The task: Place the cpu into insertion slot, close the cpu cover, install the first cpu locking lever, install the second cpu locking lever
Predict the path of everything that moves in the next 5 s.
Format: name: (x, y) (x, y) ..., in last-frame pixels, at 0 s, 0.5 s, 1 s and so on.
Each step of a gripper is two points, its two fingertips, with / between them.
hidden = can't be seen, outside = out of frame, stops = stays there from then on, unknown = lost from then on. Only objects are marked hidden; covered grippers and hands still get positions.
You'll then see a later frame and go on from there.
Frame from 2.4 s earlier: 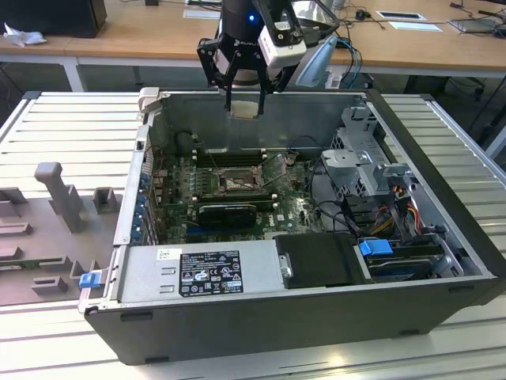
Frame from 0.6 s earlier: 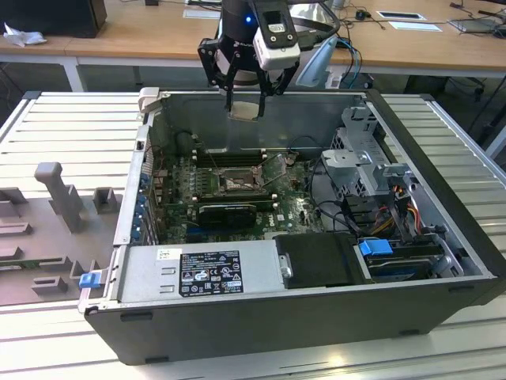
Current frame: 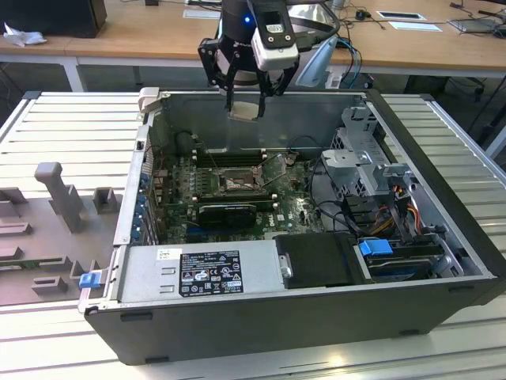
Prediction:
gripper: (259, 115)/(233, 110) (259, 116)/(233, 110) (259, 117)/(233, 111) (260, 119)/(234, 113) (260, 120)/(235, 113) (260, 122)/(236, 113) (260, 123)/(237, 113) (260, 125)/(239, 115) (260, 127)/(240, 115) stops

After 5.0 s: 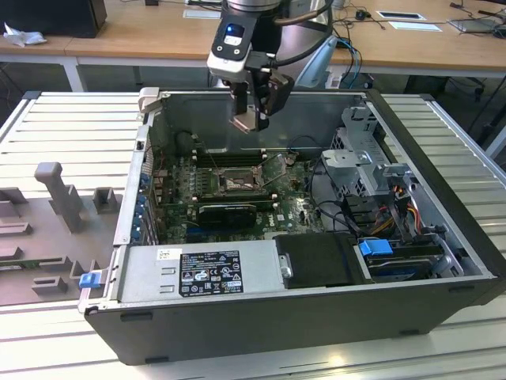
square silver CPU: (247, 120) (247, 123) (247, 125) (247, 127) (247, 129) (247, 131) (247, 133) (247, 134) (247, 136) stops
gripper: (260, 130)/(243, 116) (260, 132)/(244, 118) (259, 135)/(244, 121) (259, 137)/(244, 123) (259, 138)/(244, 124) (258, 140)/(243, 125) (258, 142)/(243, 127) (257, 144)/(243, 130) (257, 146)/(244, 131) (256, 148)/(245, 132) (255, 150)/(246, 134)

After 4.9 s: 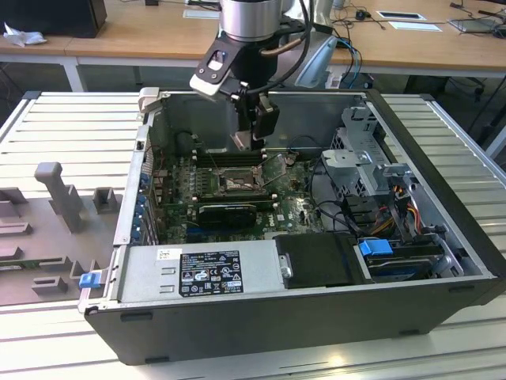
square silver CPU: (247, 139) (247, 142) (246, 144) (246, 146) (246, 148) (245, 151) (245, 153) (245, 154) (245, 156) (244, 158) (243, 161)
gripper: (256, 149)/(246, 134) (255, 153)/(248, 136) (254, 155)/(249, 139) (251, 157)/(247, 141) (251, 159)/(247, 143) (250, 161)/(247, 145) (250, 163)/(247, 147) (250, 164)/(247, 148) (250, 165)/(247, 149) (250, 167)/(246, 151) (249, 171)/(246, 155)

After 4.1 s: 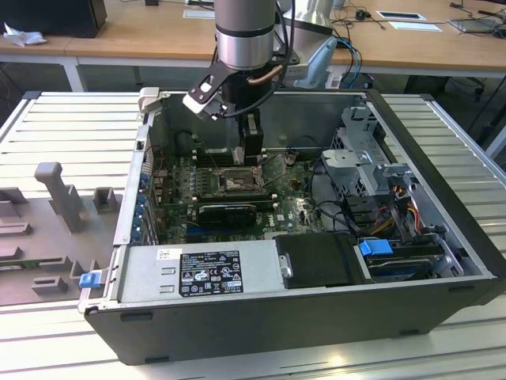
square silver CPU: (245, 156) (244, 159) (243, 162) (242, 165) (241, 168) (240, 170) (240, 172) (239, 173) (239, 174) stops
gripper: (250, 166)/(247, 149) (250, 168)/(246, 152) (249, 173)/(245, 156) (246, 176)/(243, 160) (244, 180)/(241, 164) (244, 180)/(241, 164) (243, 180)/(241, 164) (243, 181)/(240, 165) (242, 182)/(240, 166) (241, 186)/(240, 170) (241, 188)/(239, 173)

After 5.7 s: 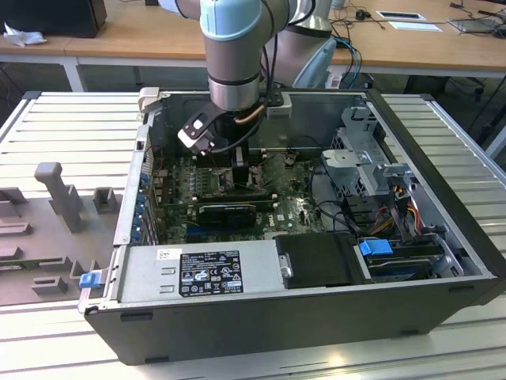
gripper: (241, 189)/(239, 174) (240, 190)/(239, 174) (241, 190)/(239, 174) (240, 190)/(239, 172) (240, 189)/(239, 171) (241, 185)/(239, 167) (241, 183)/(239, 165) (241, 180)/(240, 168) (240, 174)/(240, 174) stops

